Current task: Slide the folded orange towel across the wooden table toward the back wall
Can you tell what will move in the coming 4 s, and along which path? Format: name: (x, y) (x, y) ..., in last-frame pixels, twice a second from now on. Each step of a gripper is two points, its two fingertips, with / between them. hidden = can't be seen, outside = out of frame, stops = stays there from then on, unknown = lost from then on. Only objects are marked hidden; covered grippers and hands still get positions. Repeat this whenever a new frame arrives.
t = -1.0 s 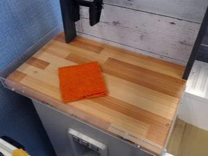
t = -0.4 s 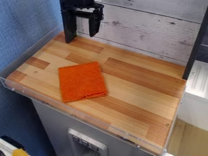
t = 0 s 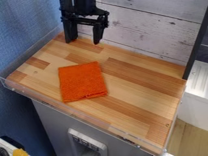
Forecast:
folded orange towel: (83, 82) (83, 82) (83, 82) (83, 82) (83, 82) (82, 79) (85, 65) (88, 57) (89, 57)
black robot gripper: (74, 40)/(96, 44) (78, 53)/(92, 56) (82, 67)/(89, 68) (85, 79)/(88, 80) (86, 91)/(89, 91) (85, 88)/(88, 89) (85, 77)/(88, 77) (88, 67)/(91, 67) (89, 65)/(96, 67)

